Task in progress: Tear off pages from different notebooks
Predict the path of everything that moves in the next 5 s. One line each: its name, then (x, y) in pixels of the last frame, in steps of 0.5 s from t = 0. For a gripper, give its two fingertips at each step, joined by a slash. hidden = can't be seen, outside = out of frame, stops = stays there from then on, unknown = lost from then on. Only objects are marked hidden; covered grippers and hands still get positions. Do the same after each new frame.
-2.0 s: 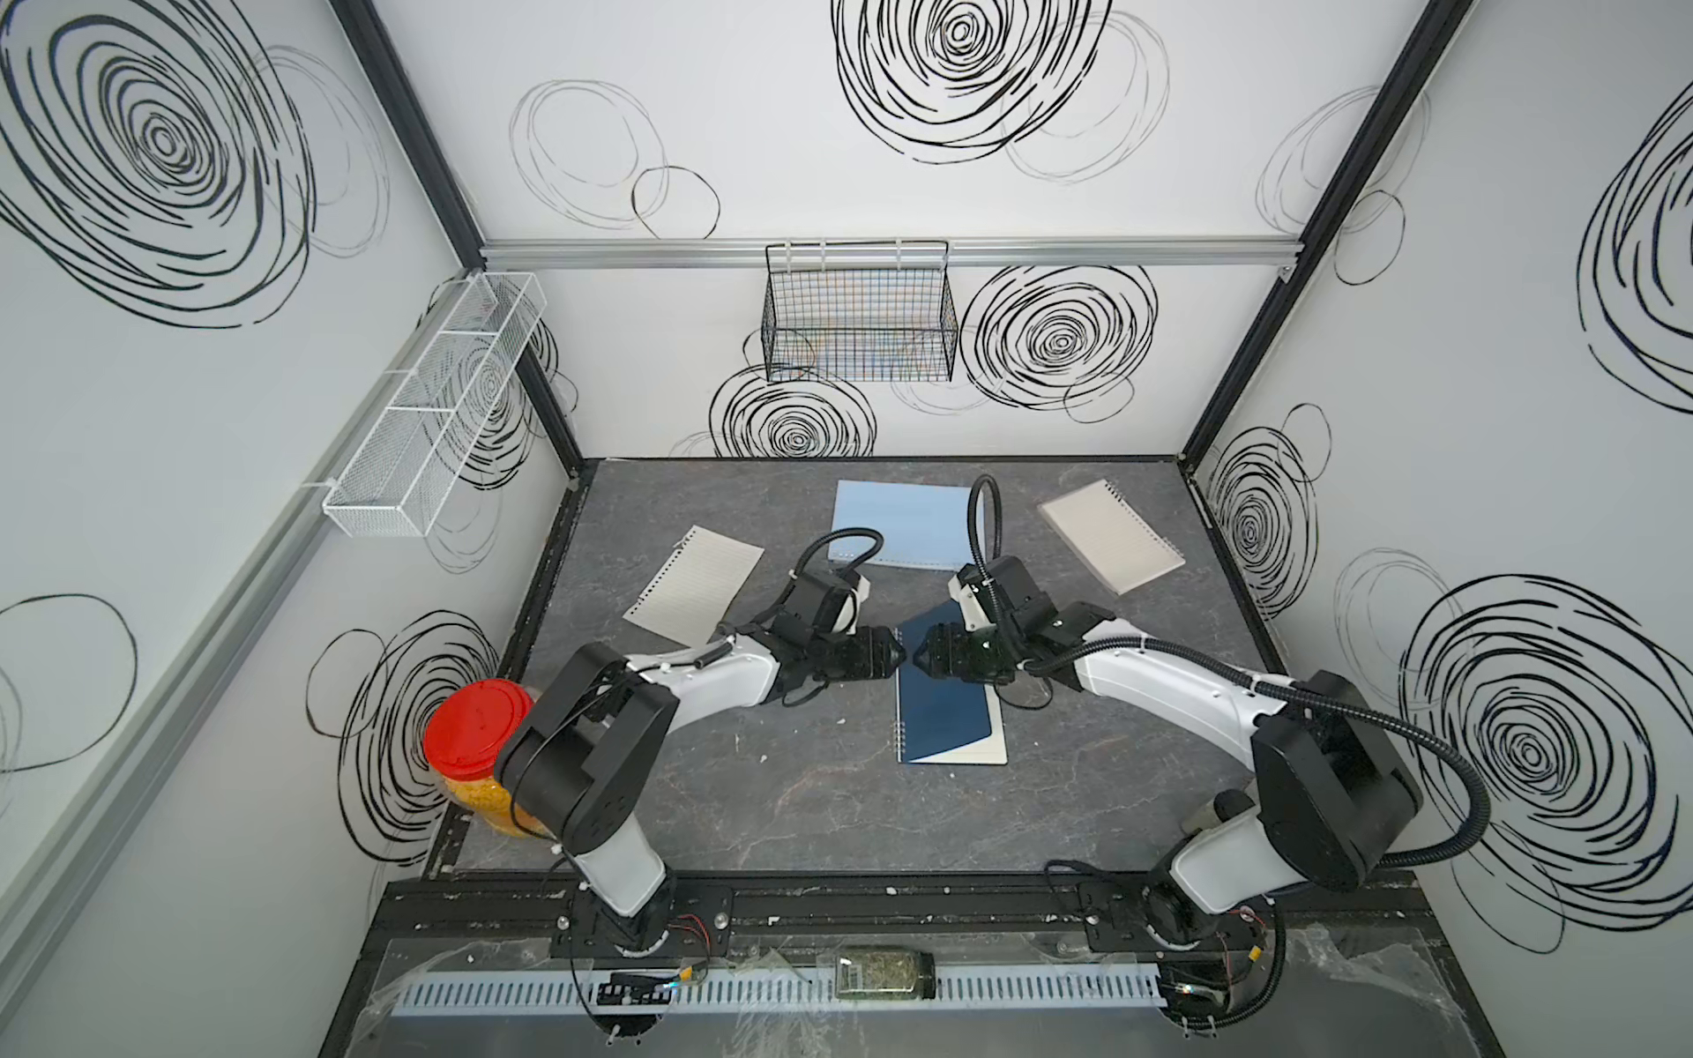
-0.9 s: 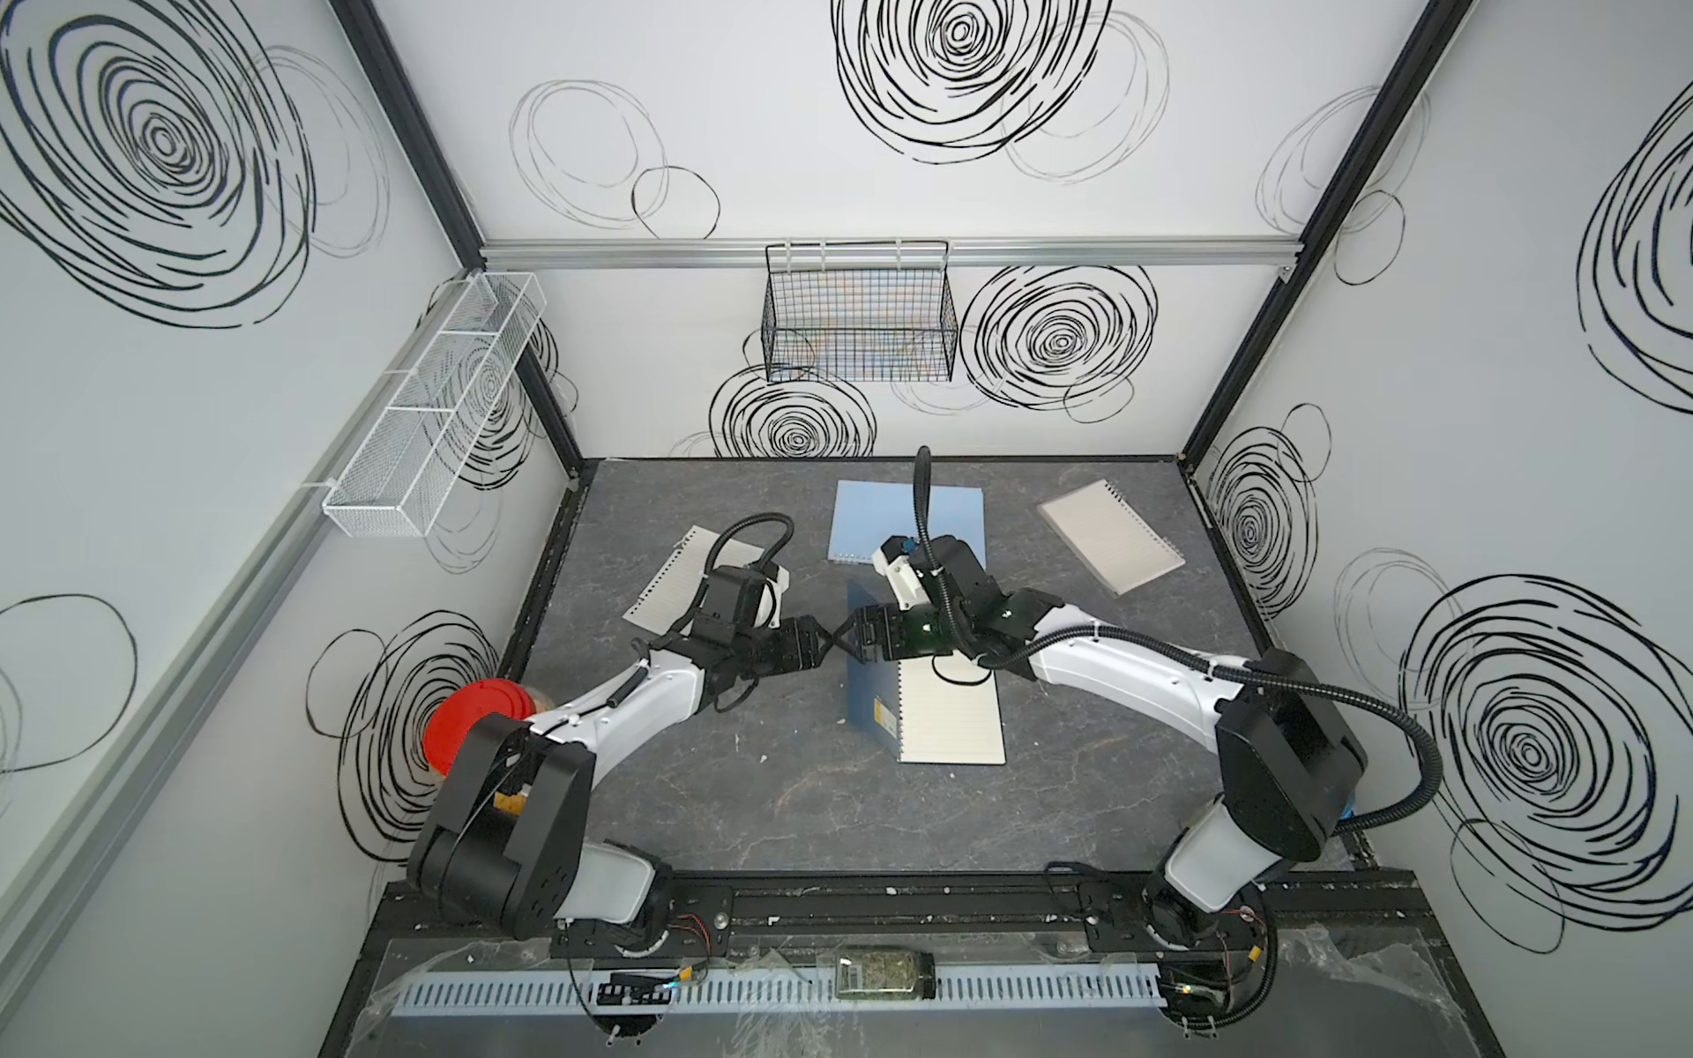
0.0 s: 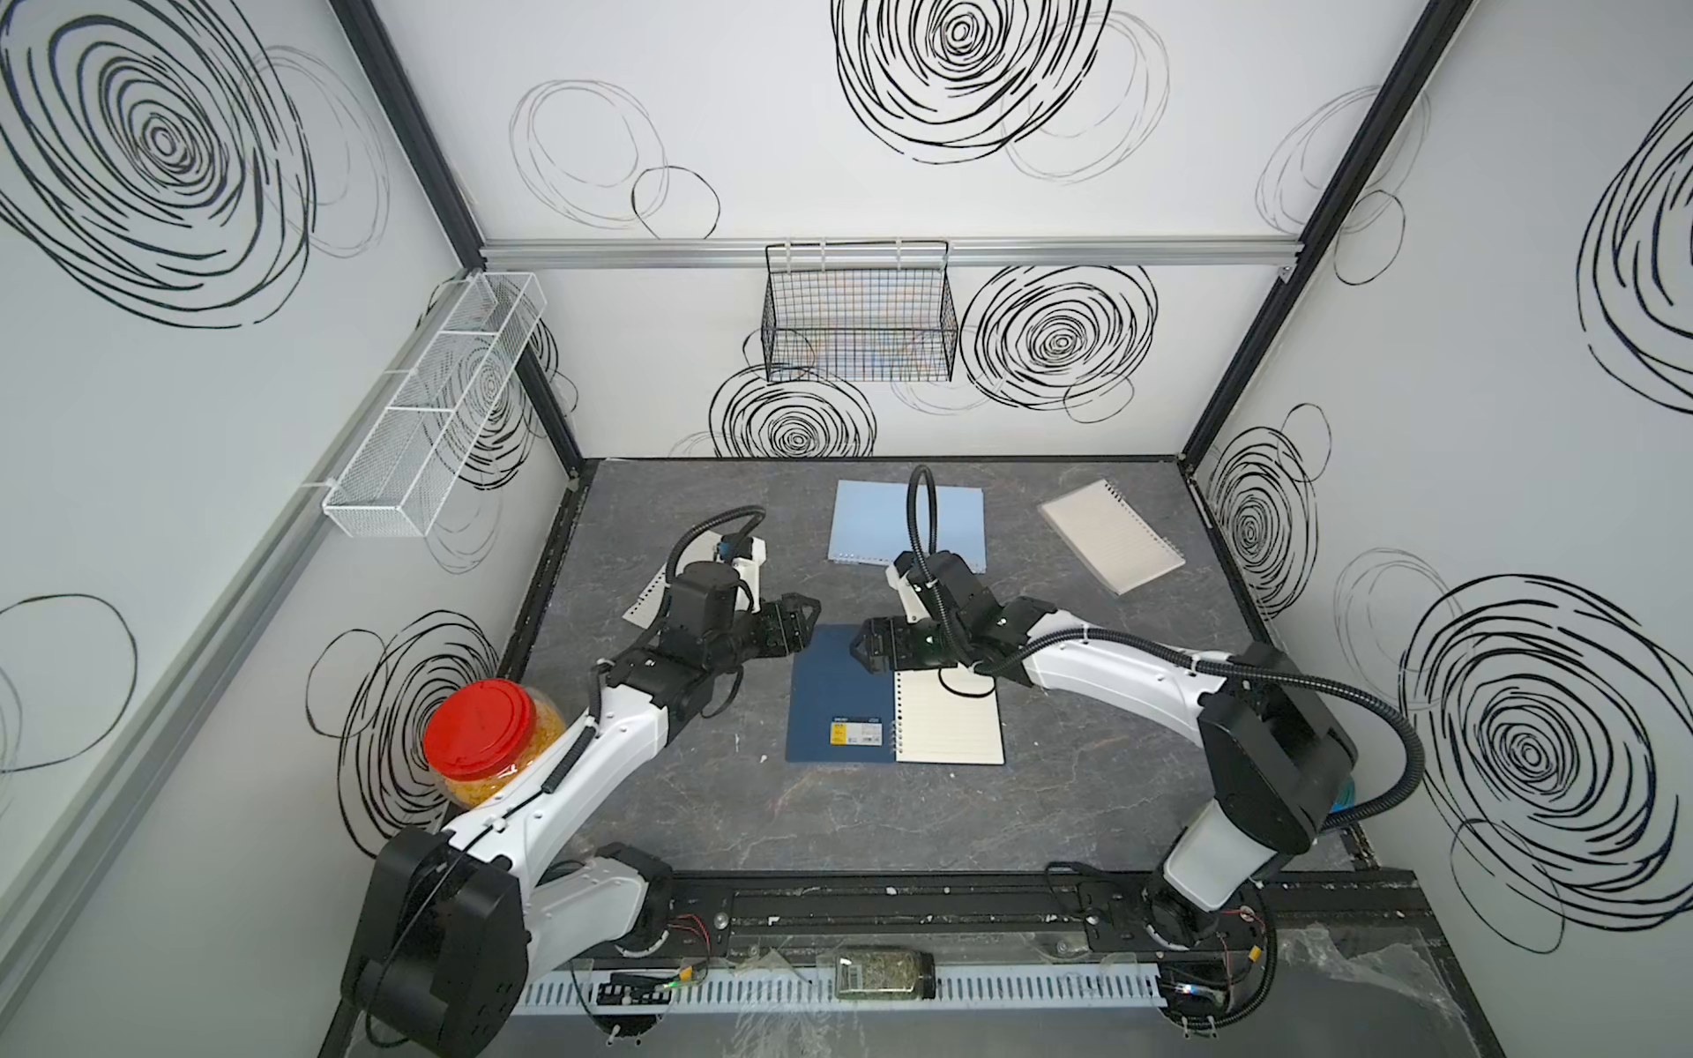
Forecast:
robot's left gripper: (778, 611)/(819, 607) (839, 635)/(886, 643) (924, 650)/(976, 679) (947, 693)/(987, 736) (950, 697)/(983, 729) (950, 690)/(969, 708) (958, 695)/(960, 697) (939, 682)/(957, 699) (949, 628)/(992, 671) (934, 650)/(975, 697) (937, 662)/(969, 701)
robot's right gripper: (852, 650)/(902, 647) (913, 675)/(967, 681) (1012, 664)/(1065, 690) (1011, 684)/(1063, 711) (1006, 686)/(1058, 713) (1002, 683)/(1052, 710) (978, 691)/(1022, 715) (969, 684)/(1012, 709) (1000, 680)/(1041, 710) stops

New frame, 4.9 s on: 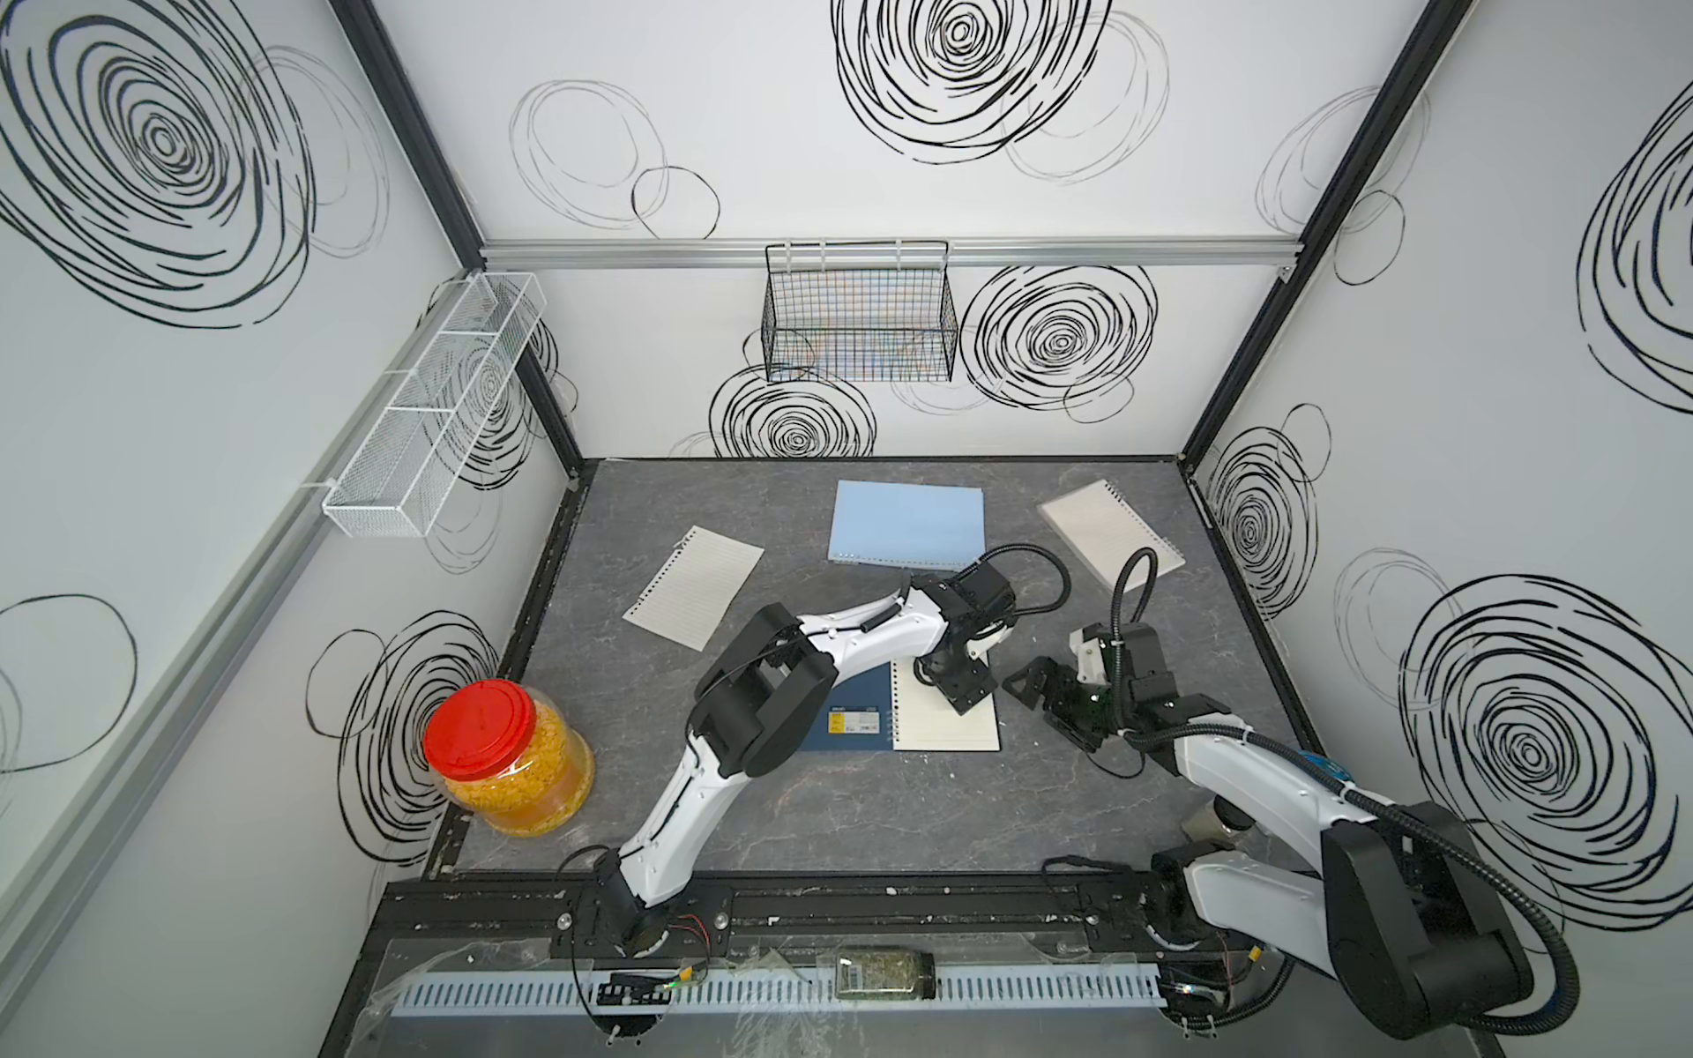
robot's left gripper: (936, 661)/(971, 703) (942, 672)/(960, 693) (946, 676)/(948, 677) (947, 676)/(947, 677) (945, 678)/(946, 679) (946, 677)/(947, 678) (948, 676)/(948, 676) (948, 674)/(948, 675) (923, 662)/(948, 679) (857, 621)/(884, 631) (843, 642)/(868, 650)
robot's right gripper: (1004, 685)/(1043, 716) (985, 690)/(1025, 719) (976, 691)/(1014, 719) (973, 689)/(1006, 712) (973, 689)/(996, 706) (970, 691)/(989, 704) (971, 699)/(982, 706) (976, 705)/(978, 706) (976, 706)/(978, 707) (971, 703)/(979, 707) (955, 690)/(976, 705)

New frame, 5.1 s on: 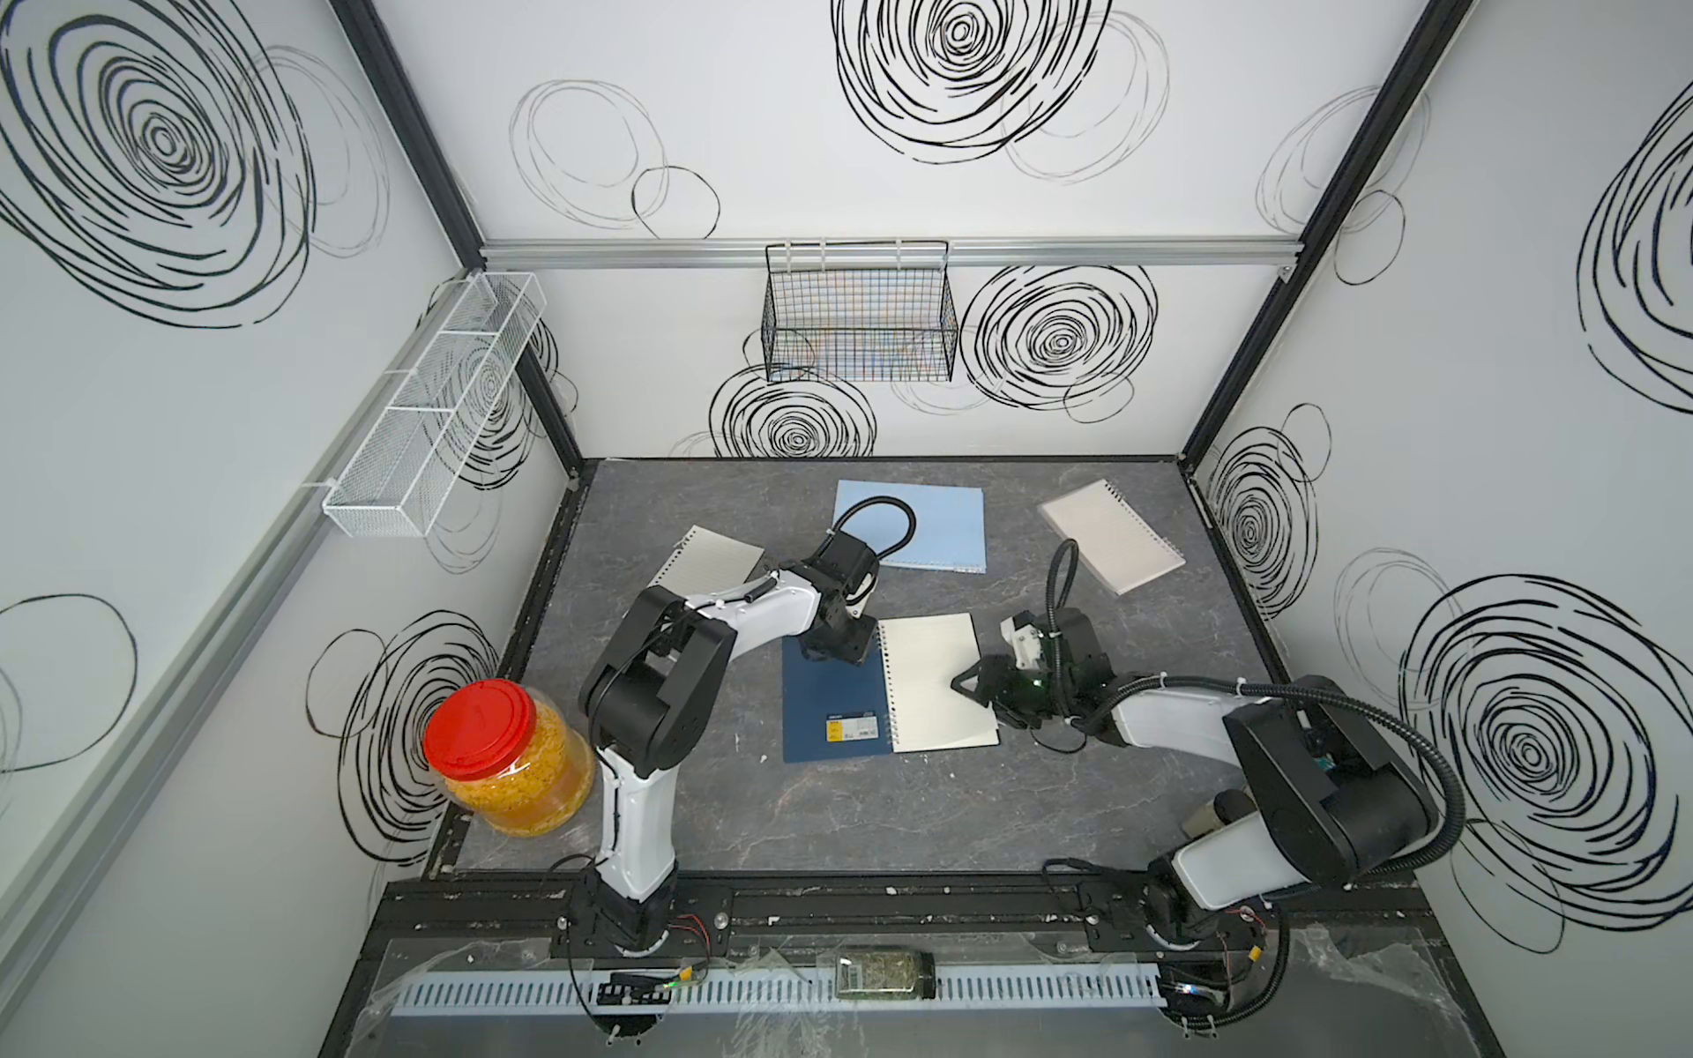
cream notebook page: (936, 682) (936, 682) (936, 682) (936, 684) (935, 685) (907, 698) (899, 706) (902, 706) (898, 709) (894, 711) (830, 773)
robot's left gripper: (842, 644)/(866, 653) (844, 641)/(866, 649) (844, 640)/(866, 649) (844, 638)/(865, 646) (845, 637)/(864, 646) (843, 631)/(862, 638) (843, 628)/(861, 634) (800, 633)/(819, 637) (870, 605)/(892, 613) (907, 655)/(925, 663) (918, 655)/(929, 660)
robot's right gripper: (952, 684)/(974, 699) (947, 644)/(968, 658) (928, 617)/(945, 624) (921, 619)/(923, 619) (910, 629)/(912, 629) (861, 707)/(863, 705) (846, 709)/(848, 707) (866, 694)/(868, 692) (855, 704)/(857, 702) (853, 708)/(855, 706) (805, 738)/(807, 736)

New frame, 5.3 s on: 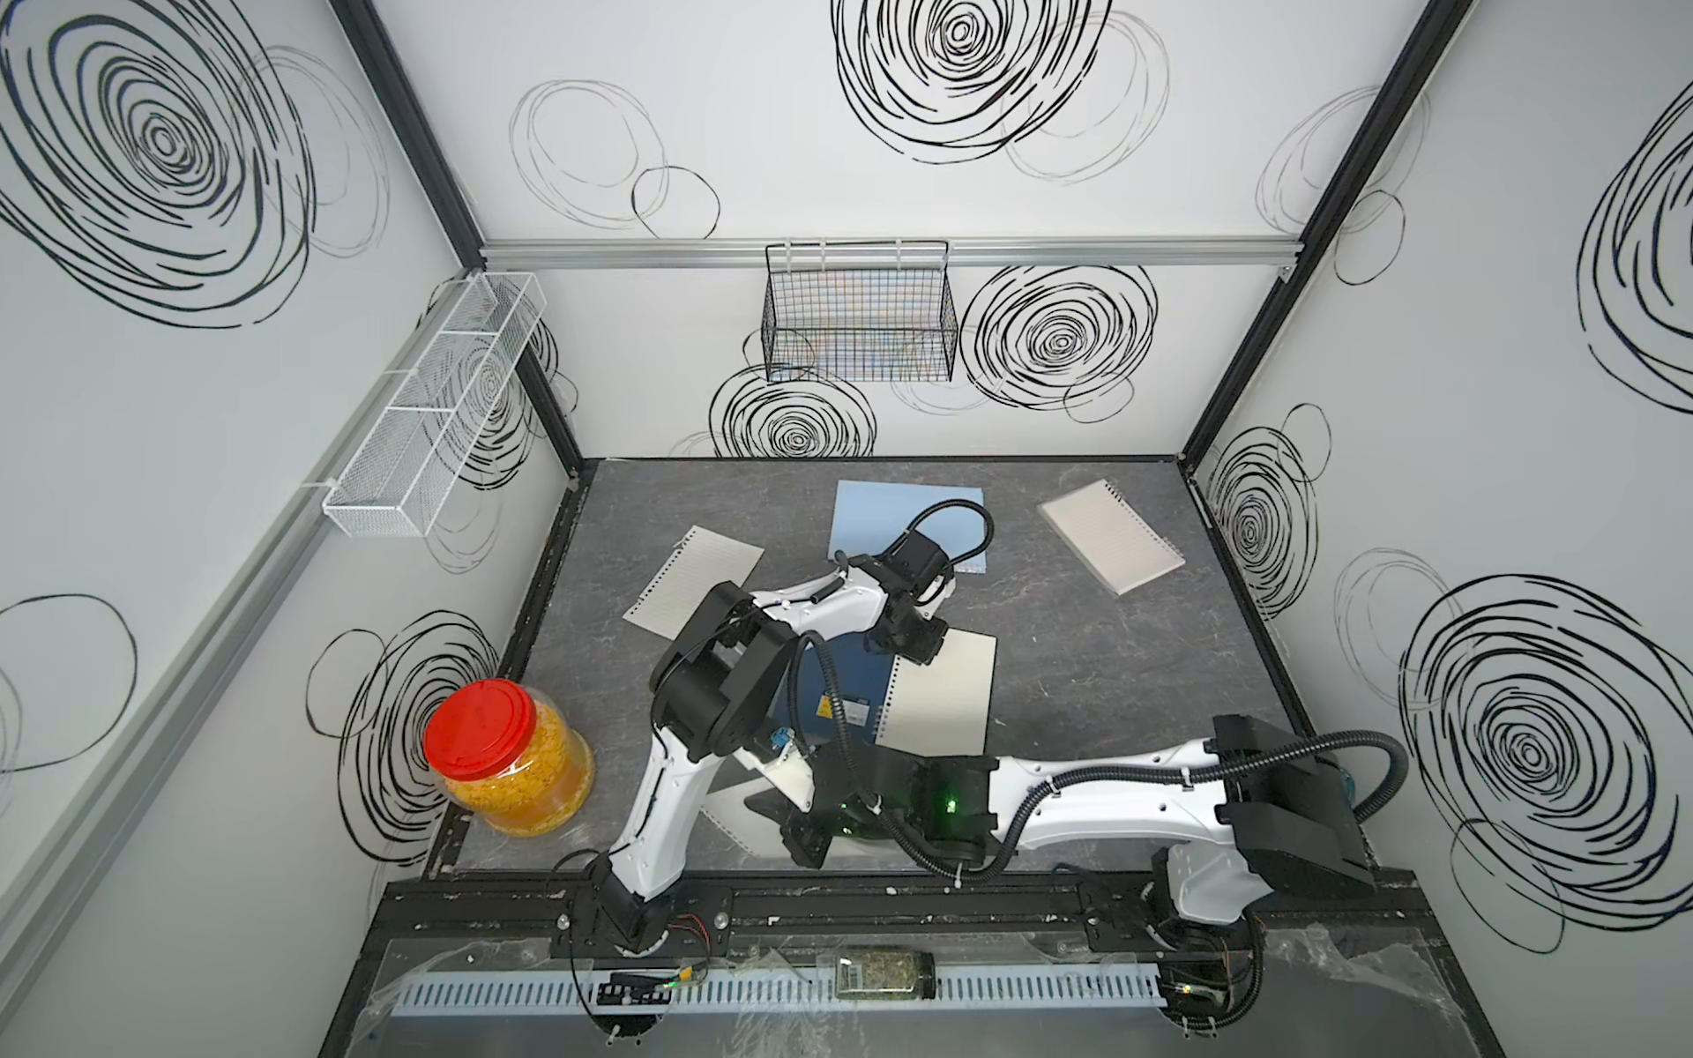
cream notebook page: (788, 812) (851, 758) (909, 643) (926, 571) (921, 573) (923, 561) (857, 529) (762, 514) (721, 523) stops
robot's left gripper: (923, 653)/(933, 657) (905, 596)/(927, 604) (770, 514)/(801, 514) (850, 549)/(870, 564) (902, 567)/(911, 579) (916, 574)/(916, 575) (843, 511)/(843, 511) (764, 512)/(764, 511) (708, 508)/(709, 507) (709, 525)/(711, 521) (698, 540)/(711, 523)
robot's right gripper: (749, 798)/(750, 794) (816, 707)/(818, 706) (906, 591)/(908, 590) (914, 517)/(915, 516) (933, 504)/(935, 504) (949, 507)/(950, 507) (961, 512)/(981, 514) (986, 534)/(1008, 535) (994, 564)/(1016, 566) stops

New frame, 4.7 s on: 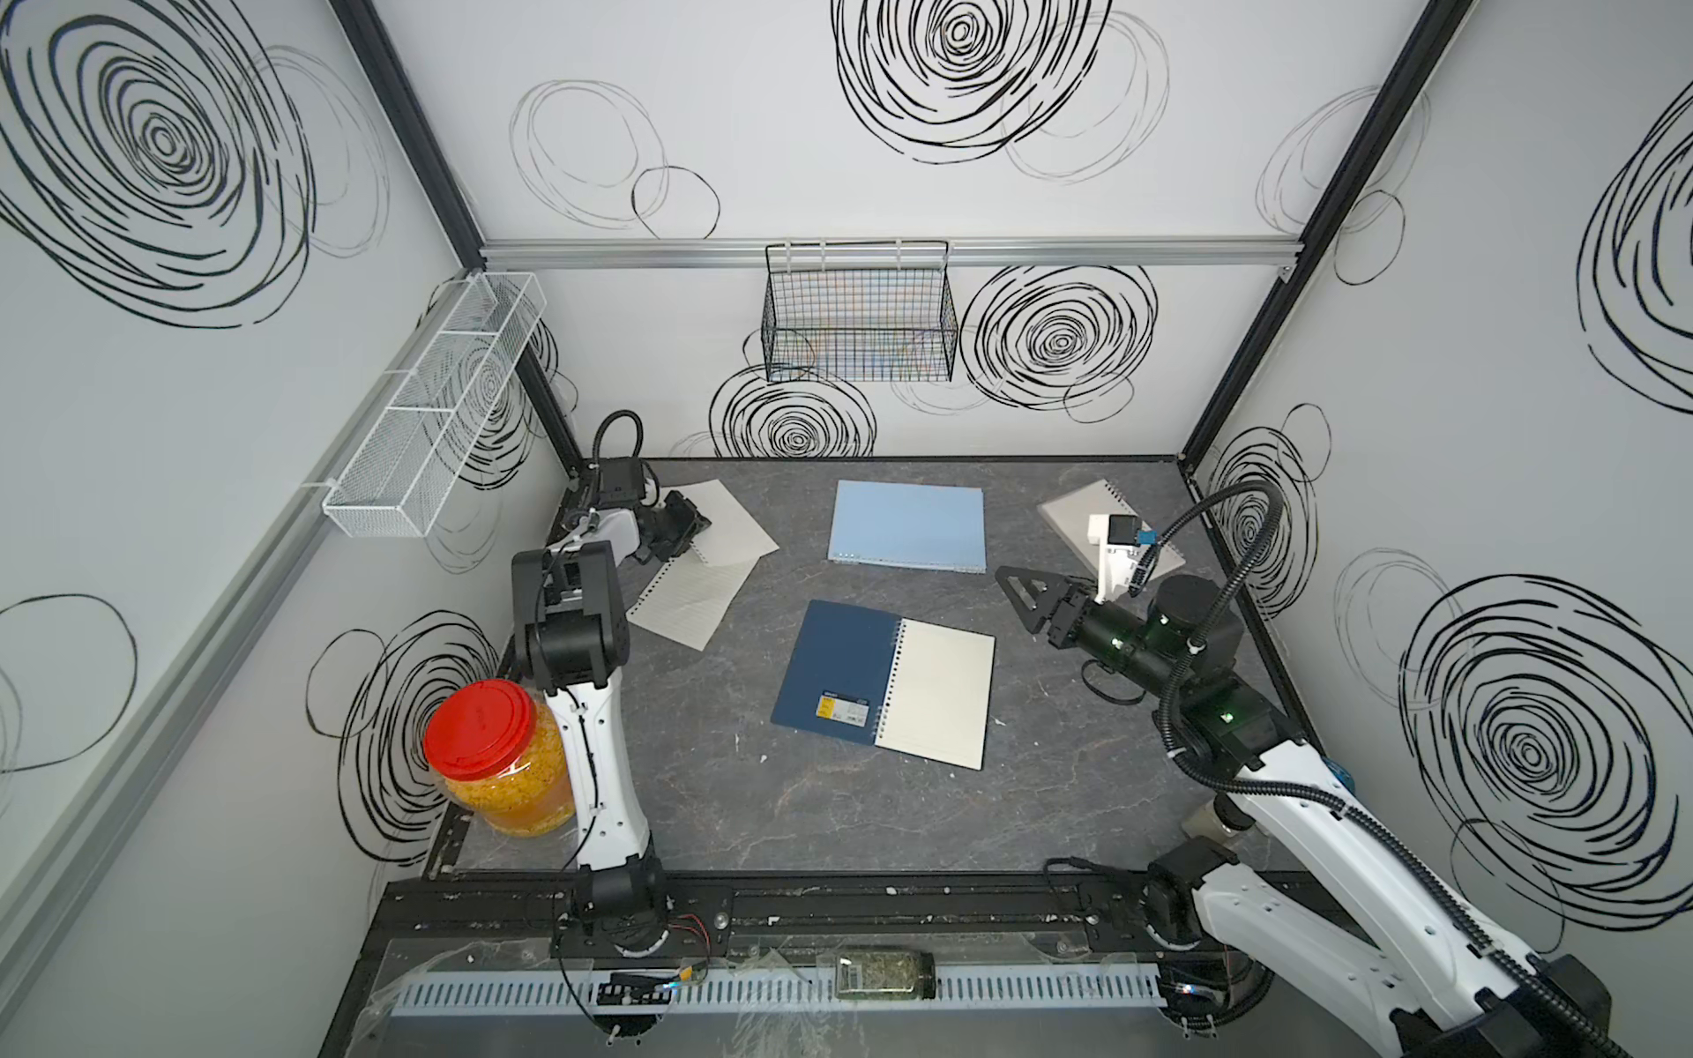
robot's left gripper: (706, 530)/(711, 522) (687, 551)/(702, 529) (659, 548)/(680, 525) (698, 543)/(728, 527) (768, 615)/(802, 610) (770, 687)/(811, 677) (796, 752)/(835, 733) (809, 746)/(845, 722) (815, 733)/(845, 706) (805, 715)/(834, 687) (813, 684)/(841, 664)
robot's right gripper: (998, 571)/(1021, 574) (998, 576)/(1020, 579) (998, 584)/(1021, 587) (984, 601)/(1015, 608) (970, 622)/(1008, 633) (914, 607)/(952, 614) (902, 602)/(937, 609) (905, 610)/(940, 618) (902, 618)/(934, 626) (898, 625)/(930, 633) (892, 628)/(925, 635)

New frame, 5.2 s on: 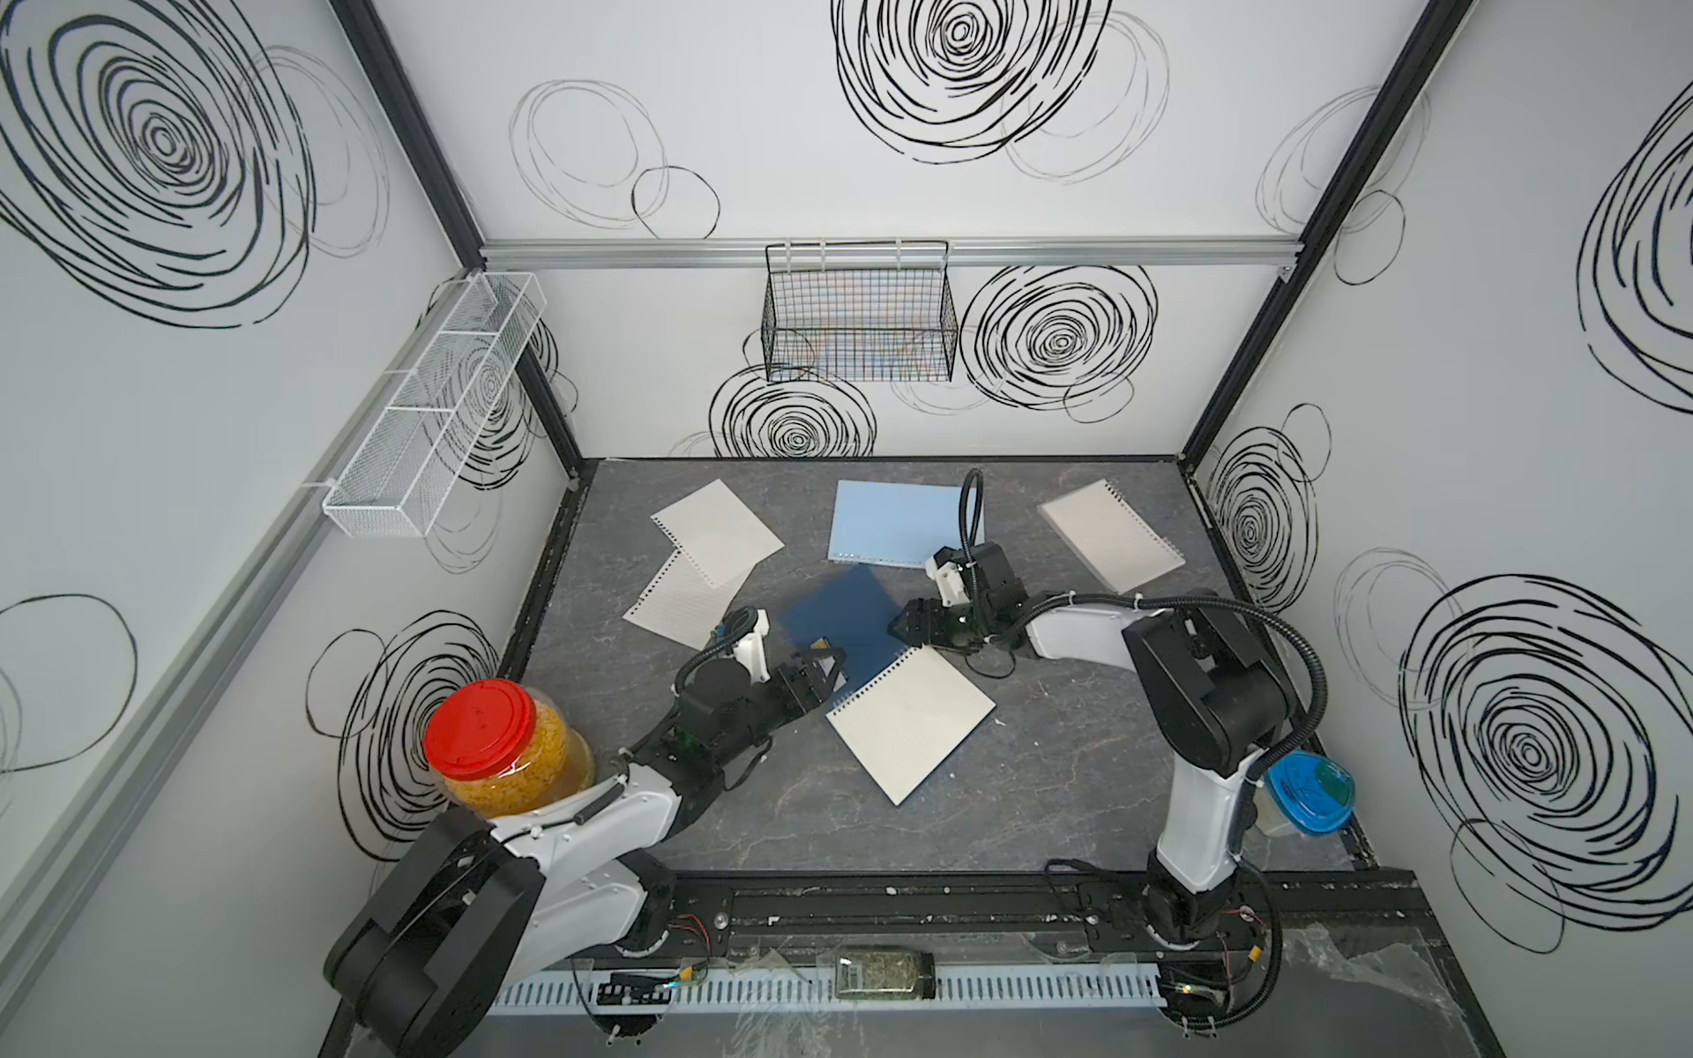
dark blue spiral notebook: (876, 685) (894, 696) (913, 717) (913, 733) (913, 733) (908, 728) (906, 720) (909, 713) (943, 695) (1016, 665) (1100, 652)
robot's left gripper: (816, 669)/(844, 653) (833, 654)/(864, 650) (874, 678)/(909, 686) (859, 669)/(894, 671) (856, 687)/(892, 691) (874, 688)/(910, 695) (880, 672)/(913, 671) (885, 676)/(892, 676) (923, 653)/(925, 653) (1009, 613)/(1010, 613) (1084, 611)/(1085, 610)
robot's right gripper: (889, 631)/(921, 637) (893, 635)/(926, 643) (966, 586)/(999, 601) (978, 624)/(1015, 640) (937, 730)/(979, 739) (921, 741)/(960, 753) (924, 720)/(959, 735) (924, 714)/(959, 728) (984, 638)/(1019, 655) (1047, 577)/(1082, 595) (1048, 588)/(1082, 608)

